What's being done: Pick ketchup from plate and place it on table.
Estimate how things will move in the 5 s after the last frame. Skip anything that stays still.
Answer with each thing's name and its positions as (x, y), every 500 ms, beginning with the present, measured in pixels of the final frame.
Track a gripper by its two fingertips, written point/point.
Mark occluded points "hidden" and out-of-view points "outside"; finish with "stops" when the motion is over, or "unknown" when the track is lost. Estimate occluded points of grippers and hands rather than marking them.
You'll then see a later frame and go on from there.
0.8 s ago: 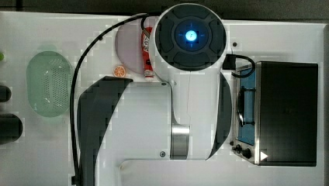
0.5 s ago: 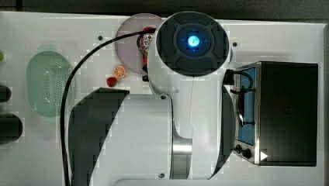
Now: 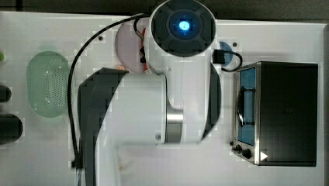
red ketchup bottle: (149, 52) (149, 52) (149, 52) (149, 52) (149, 52) (149, 52) (149, 50) (149, 47) (156, 57) (168, 80) hidden
gripper: (178, 84)/(153, 62) (173, 75)/(150, 62) (172, 65)/(149, 59) (162, 48)/(140, 45) (159, 51)/(138, 49) (158, 49)/(140, 47) (156, 49)/(142, 47) (160, 50)/(145, 48) (163, 37)/(145, 33) (182, 67)/(163, 61) (185, 104)/(169, 98)

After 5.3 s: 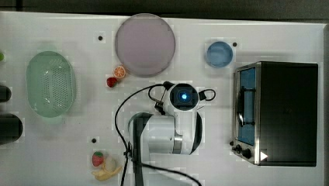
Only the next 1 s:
gripper: (181, 116)/(166, 110) (183, 117)/(163, 110) (190, 106)/(168, 93)

